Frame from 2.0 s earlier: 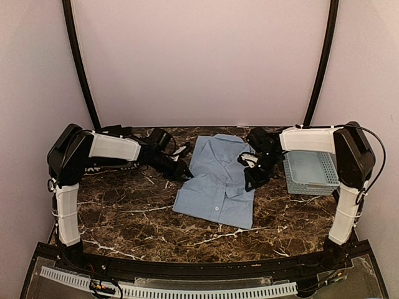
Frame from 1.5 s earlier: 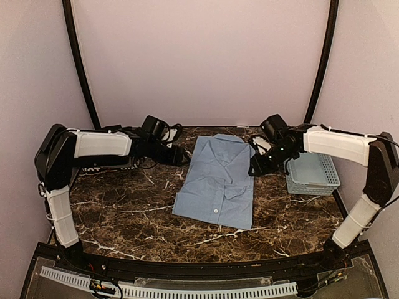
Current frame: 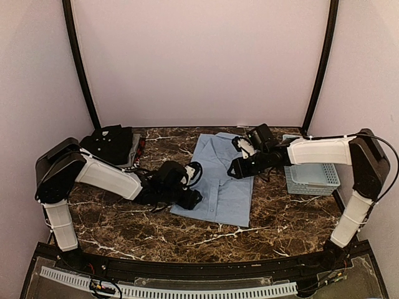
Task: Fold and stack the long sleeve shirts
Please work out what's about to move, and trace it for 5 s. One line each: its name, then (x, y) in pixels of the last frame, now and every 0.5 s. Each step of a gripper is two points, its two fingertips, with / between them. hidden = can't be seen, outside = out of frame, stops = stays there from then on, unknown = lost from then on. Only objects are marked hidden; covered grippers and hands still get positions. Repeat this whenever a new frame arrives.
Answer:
light blue button-up shirt: (218, 179) (218, 179) (218, 179) (219, 187) (221, 194) (223, 200) (224, 201) (224, 205) (223, 206) (221, 207) (215, 222)
robot's left gripper: (187, 191)/(201, 198) (175, 169)/(197, 177) (162, 169)/(185, 177) (168, 178)/(186, 191) (173, 209)/(178, 233) (189, 223)/(188, 252) (189, 225)/(188, 235) (195, 232)/(195, 234) (188, 236)/(188, 237) (187, 237)/(187, 238) (181, 252)/(181, 253)
robot's right gripper: (228, 174)/(237, 172) (223, 219)/(236, 207) (223, 228)/(234, 215) (226, 226)/(227, 226) (232, 246)/(232, 245) (236, 240)/(236, 240) (237, 241)/(237, 241) (236, 246)/(243, 235) (235, 257)/(245, 239) (234, 262)/(243, 245) (236, 266)/(236, 265)

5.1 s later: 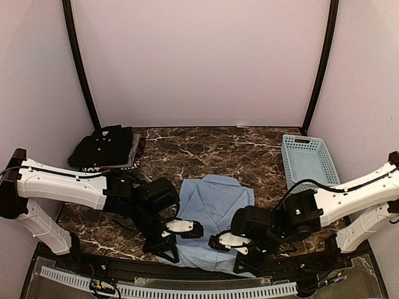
light blue button-up shirt: (213, 226) (208, 223) (210, 211) (211, 200) (210, 199) (210, 195) (210, 193) (212, 190) (213, 194) (213, 212) (211, 206)
robot's left gripper: (177, 260)/(177, 261) (184, 227)/(184, 227) (192, 206)/(192, 206) (188, 199)/(188, 200) (184, 191)/(186, 193) (180, 190)/(182, 193) (181, 188)/(183, 190) (186, 191)/(187, 192) (184, 193)/(184, 193) (184, 207)/(184, 207) (183, 199)/(184, 198)
robot's right gripper: (235, 272)/(235, 271) (234, 233)/(234, 233) (231, 207)/(240, 201) (235, 203)/(239, 200) (233, 200)/(234, 199) (235, 193)/(235, 193) (234, 189)/(234, 189) (234, 186)/(234, 186) (242, 194)/(242, 194) (246, 209)/(246, 209) (238, 195)/(239, 195)

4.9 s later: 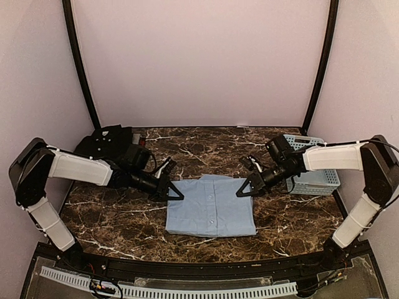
light blue button-up shirt: (211, 207) (216, 204) (220, 204) (228, 204) (236, 203) stops
robot's left gripper: (182, 198)/(183, 198) (191, 194)/(192, 194) (193, 187)/(195, 187) (192, 184)/(195, 184) (193, 182)/(198, 182) (206, 172)/(211, 173) (220, 180)/(225, 181) (220, 180)/(226, 182) (217, 166)/(222, 168) (211, 207)/(216, 210) (210, 205)/(215, 208)
robot's right gripper: (238, 195)/(239, 196) (241, 197)/(242, 197) (248, 195)/(249, 196) (257, 200)/(257, 200) (270, 203)/(278, 205) (266, 192)/(275, 193) (255, 200)/(265, 201) (261, 198)/(271, 198) (253, 204)/(261, 202) (250, 227)/(259, 224) (254, 227)/(263, 225)

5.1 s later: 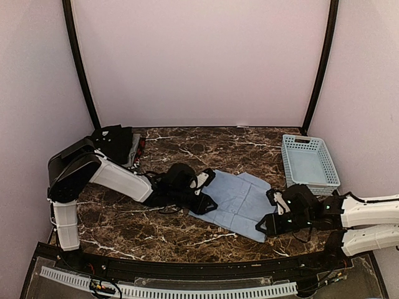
light blue button-up shirt: (236, 205) (236, 204) (236, 204) (236, 204) (236, 204) (236, 205) (237, 208) (238, 210) (237, 212) (240, 208) (275, 163)
robot's left gripper: (210, 203)/(216, 206) (203, 185)/(216, 190) (201, 182)/(218, 185) (216, 199)/(233, 208) (216, 207)/(234, 220) (211, 206)/(229, 220) (204, 207)/(220, 225) (200, 207)/(215, 227) (198, 206)/(213, 226) (192, 200)/(209, 221) (173, 159)/(197, 172)
robot's right gripper: (257, 227)/(266, 225) (261, 186)/(285, 187) (255, 169)/(276, 168) (245, 169)/(262, 166) (244, 176)/(257, 176) (241, 180)/(251, 181) (241, 190)/(251, 190) (244, 192)/(255, 192) (241, 200)/(248, 200) (243, 202)/(243, 203) (277, 143)/(278, 143)

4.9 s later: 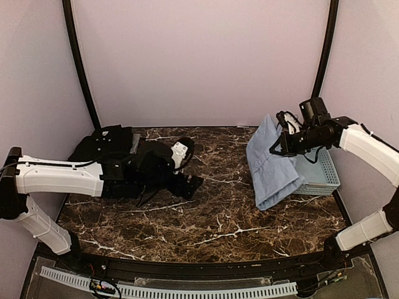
light blue button-up shirt: (272, 165) (292, 155) (252, 193) (228, 210) (222, 210) (215, 210) (214, 210) (207, 210) stops
robot's left gripper: (178, 165)/(202, 180) (157, 156)/(183, 163) (143, 156)/(168, 158) (132, 158)/(157, 158) (132, 160)/(156, 160) (158, 193)/(178, 191) (166, 207)/(185, 202) (181, 192)/(196, 188) (180, 152)/(198, 151) (161, 189)/(181, 190) (152, 203)/(172, 201)
robot's right gripper: (270, 151)/(271, 151) (285, 138)/(287, 138) (238, 174)/(239, 173) (197, 205)/(204, 198) (176, 238)/(192, 221) (225, 200)/(246, 192) (235, 214)/(254, 209) (222, 238)/(239, 230) (222, 232)/(241, 220) (218, 176)/(236, 168) (215, 185)/(224, 181)

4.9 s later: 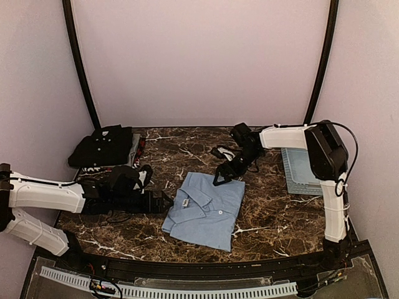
light blue button-up shirt: (205, 210) (208, 214) (220, 211) (219, 211) (218, 211) (218, 211) (218, 211) (218, 211) (218, 211) (210, 216) (207, 219)
stack of folded shirts with black top shirt: (108, 148) (108, 148) (108, 148) (108, 148) (110, 149) (132, 151) (172, 154) (178, 153) stops
robot's left gripper: (153, 204)/(173, 203) (137, 186)/(159, 182) (127, 158)/(150, 156) (119, 146)/(140, 150) (126, 156)/(136, 159) (153, 162)/(155, 162) (199, 164)/(202, 164) (200, 156)/(218, 158) (169, 197)/(188, 196) (165, 225)/(180, 218) (166, 228)/(178, 220)
robot's right gripper: (214, 185)/(225, 180) (234, 192)/(234, 192) (253, 195)/(253, 195) (247, 196)/(253, 198) (245, 194)/(251, 196) (246, 190)/(255, 193) (249, 190)/(265, 191) (245, 190)/(262, 190) (240, 192)/(255, 192) (237, 204)/(243, 205) (239, 216)/(245, 218)

